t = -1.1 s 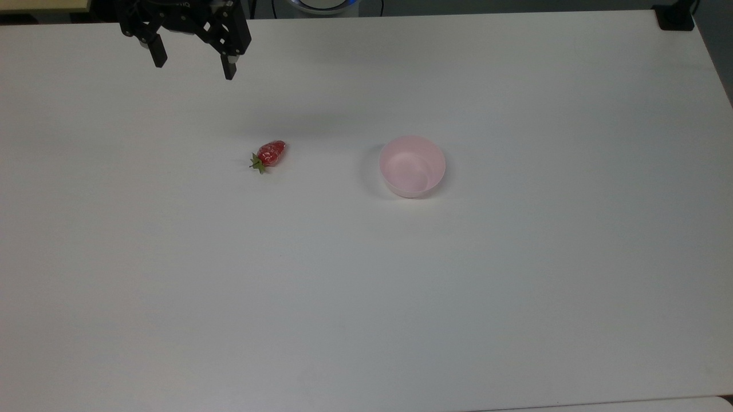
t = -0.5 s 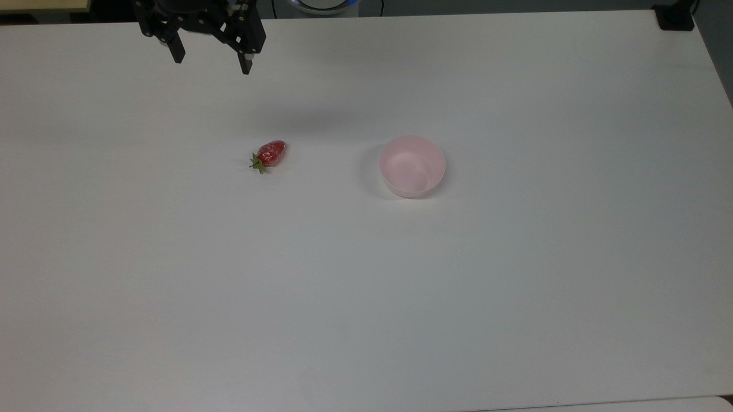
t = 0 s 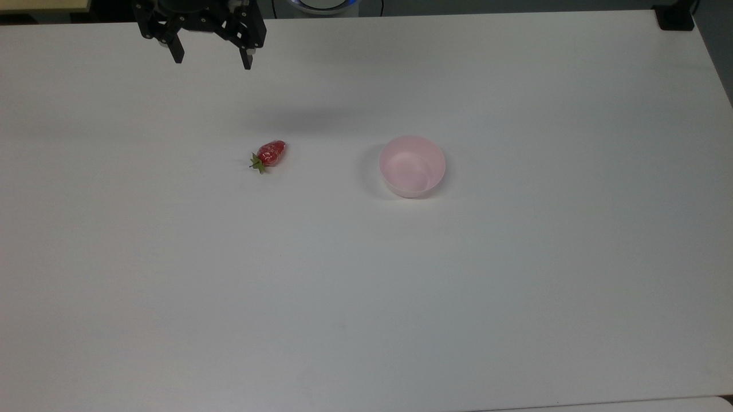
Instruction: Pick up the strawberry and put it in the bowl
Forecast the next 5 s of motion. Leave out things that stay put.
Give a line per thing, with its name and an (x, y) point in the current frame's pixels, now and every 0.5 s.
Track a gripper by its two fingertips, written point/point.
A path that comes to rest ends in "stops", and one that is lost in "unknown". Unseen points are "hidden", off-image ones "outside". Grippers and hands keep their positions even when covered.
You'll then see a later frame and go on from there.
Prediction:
gripper: (183, 59)/(245, 66) (196, 65)/(255, 68) (204, 122)/(255, 131) (235, 149)/(281, 159) (245, 160)/(284, 169) (257, 164)/(269, 167) (260, 164)/(267, 165) (262, 163)/(264, 164) (251, 136)/(253, 136) (281, 137)/(284, 138) (386, 137)/(388, 138)

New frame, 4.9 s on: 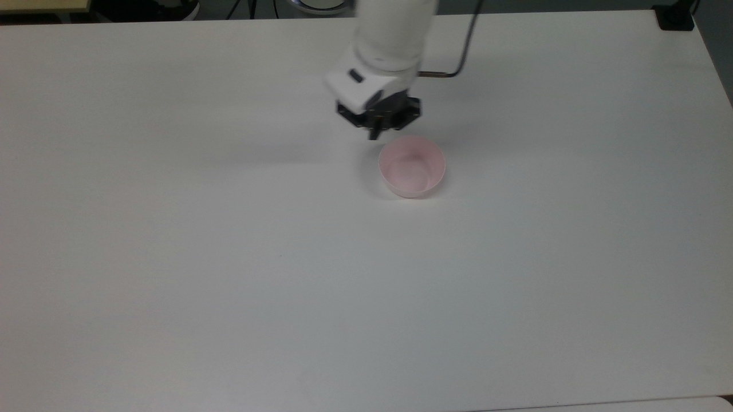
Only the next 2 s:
red strawberry: hidden (434, 145) (422, 173) (413, 171) (412, 172)
gripper: (375, 137)/(377, 137) (431, 166)/(433, 166) (412, 178)/(432, 183) (391, 154)/(442, 167) (310, 84)/(370, 87)

